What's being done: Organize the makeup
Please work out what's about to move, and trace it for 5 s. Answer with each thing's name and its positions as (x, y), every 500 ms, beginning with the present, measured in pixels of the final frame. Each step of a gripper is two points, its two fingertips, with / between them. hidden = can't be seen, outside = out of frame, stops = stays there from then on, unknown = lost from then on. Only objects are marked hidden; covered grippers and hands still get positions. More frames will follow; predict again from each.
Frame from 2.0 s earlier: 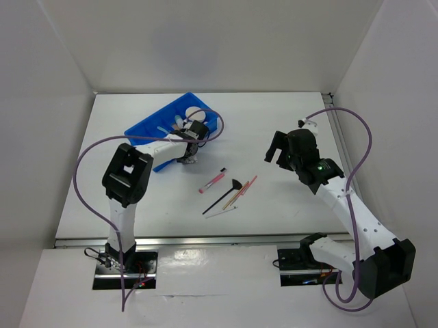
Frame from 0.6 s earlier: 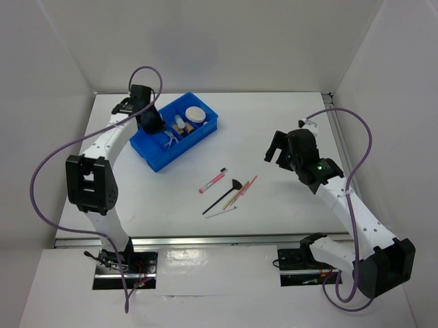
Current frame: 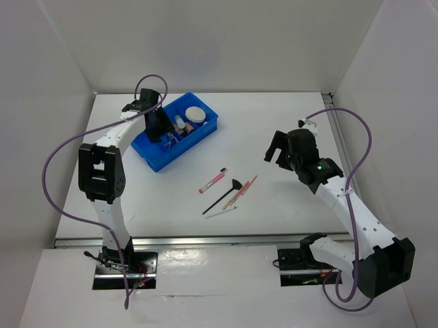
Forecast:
thick pink makeup brush: (211, 182) (211, 182) (211, 182) (213, 184) (212, 179) (190, 169) (164, 159) (144, 152) hidden hidden hidden
pink eyebrow comb brush: (215, 178) hidden hidden hidden (214, 180) (214, 180) (214, 180) (214, 180) (214, 180) (214, 180) (194, 167)
robot's left gripper: (162, 140)/(173, 133) (198, 148)/(212, 151) (203, 182)/(215, 188) (210, 188)/(210, 188) (209, 185)/(209, 185) (176, 151)/(176, 151) (148, 143)/(149, 142) (152, 141)/(162, 135) (205, 171)/(218, 174) (213, 182)/(214, 182) (210, 164)/(210, 164)

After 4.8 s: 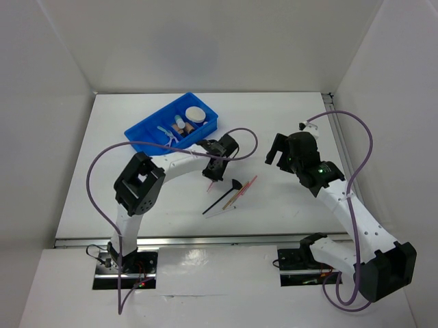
pink eyebrow comb brush: (215, 178) (170, 154) (148, 144) (149, 148) (150, 152) stops
robot's left gripper: (214, 180)/(214, 180) (174, 132)/(174, 132) (151, 144)/(151, 144) (144, 150)/(152, 141) (194, 147)/(205, 147) (208, 188)/(221, 195) (213, 193)/(221, 198) (212, 193)/(220, 198) (215, 192)/(226, 198) (216, 197)/(225, 203) (214, 200)/(221, 204)
robot's right gripper: (268, 155)/(291, 163) (268, 155)/(291, 163) (268, 155)/(291, 163) (268, 155)/(291, 163) (269, 156)/(292, 164) (271, 157)/(295, 165) (272, 157)/(295, 166) (272, 157)/(295, 165) (274, 160)/(298, 169) stops

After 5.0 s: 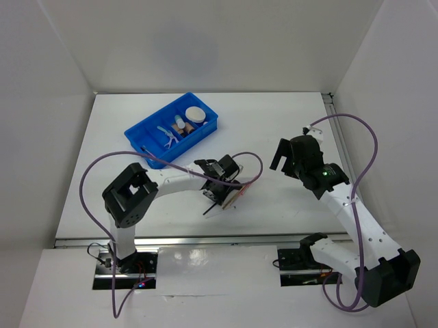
black fan brush: (223, 196) (216, 186) (195, 144) (187, 141) (185, 144) (147, 130) (141, 138) (142, 146) stops
thin white brush: (222, 213) (229, 219) (239, 226) (245, 229) (245, 228) (244, 214) (231, 185) (209, 155) (176, 138) (147, 127) (150, 137)
robot's left gripper: (214, 200)/(221, 204) (213, 190)/(213, 190) (197, 145)/(197, 145) (185, 144)/(185, 144) (184, 148)/(184, 148) (146, 131)/(146, 131) (143, 141)/(143, 141) (146, 144)/(154, 138) (121, 139)/(131, 130) (112, 145)/(122, 134) (106, 146)/(115, 134)
robot's right gripper: (274, 162)/(297, 170) (274, 161)/(297, 169) (263, 165)/(285, 171) (241, 217)/(260, 222) (243, 228)/(247, 229) (243, 216)/(244, 216) (227, 174)/(228, 174) (205, 149)/(207, 149) (168, 128)/(169, 128) (147, 132)/(147, 131) (143, 143)/(144, 142)

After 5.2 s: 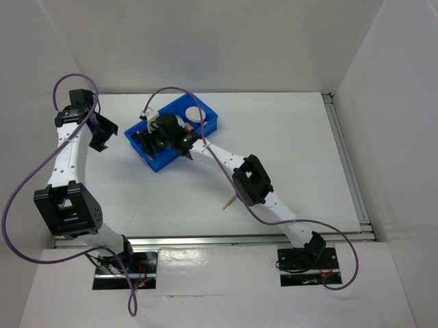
blue organizer tray: (172, 131) (172, 131) (172, 131) (172, 131) (174, 131) (186, 135) (198, 140) stops
eyelash curler: hidden (171, 139) (171, 139) (172, 139) (173, 139) (183, 143) (193, 148) stops
thick pink makeup brush: (144, 152) (144, 152) (144, 152) (145, 151) (147, 151) (156, 152) (164, 154) stops
pink eyebrow comb brush: (150, 152) (150, 152) (150, 152) (150, 152) (152, 152) (160, 153) (168, 154) stops
black fan brush: (143, 146) (143, 146) (143, 146) (144, 146) (146, 146) (156, 147) (165, 148) stops
thin white brush: (152, 142) (156, 144) (156, 144) (156, 144) (158, 144) (168, 147) (178, 149) stops
robot's left gripper: (106, 146)/(114, 134) (107, 145)/(115, 133) (119, 151)/(129, 139) (135, 159)/(144, 148) (141, 161)/(151, 151) (156, 171)/(167, 163) (155, 151)/(170, 145) (211, 184)/(222, 188) (224, 197)/(233, 201) (228, 193)/(235, 196) (227, 190)/(233, 193)
robot's right gripper: (141, 151)/(149, 143) (146, 135)/(155, 129) (205, 99)/(225, 102) (208, 114)/(225, 115) (213, 117)/(221, 117) (234, 134)/(242, 135) (238, 126)/(260, 129) (283, 138)/(307, 146) (290, 150)/(315, 160) stops

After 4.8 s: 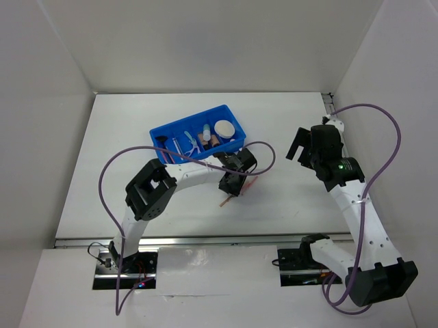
short pink spoolie brush: (249, 185) (249, 185) (249, 185) (249, 185) (250, 185) (250, 186) (249, 187) (249, 187) (248, 187) (230, 171) (170, 139)
robot's left gripper: (228, 192)/(234, 195) (225, 188)/(231, 190) (217, 187)/(228, 191) (234, 186)/(243, 190) (247, 184)/(253, 187) (249, 187)/(249, 187) (245, 177)/(250, 179) (245, 186)/(253, 190) (249, 187)/(249, 187) (233, 168)/(233, 168) (176, 142)/(176, 142)
robot's right gripper: (291, 151)/(316, 161) (289, 152)/(313, 161) (287, 153)/(311, 162) (288, 156)/(312, 165) (296, 154)/(321, 165) (297, 154)/(321, 166) stops

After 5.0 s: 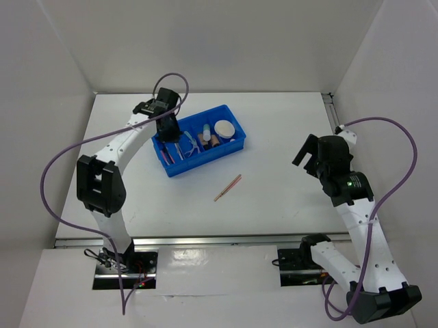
short pink spoolie brush: (170, 139) (167, 151) stops
thin pink brush: (231, 188) (231, 188) (231, 188) (231, 188) (231, 188) (229, 187) (231, 188) (235, 190) (237, 191) stops
robot's left gripper: (177, 141)/(177, 141) (166, 150)/(175, 145) (216, 164)/(229, 167) (225, 182)/(234, 186) (225, 184)/(233, 187) (221, 178)/(231, 182) (220, 180)/(229, 183) (222, 183)/(232, 186) (233, 185)/(241, 189) (232, 194)/(238, 197) (238, 195)/(238, 195)

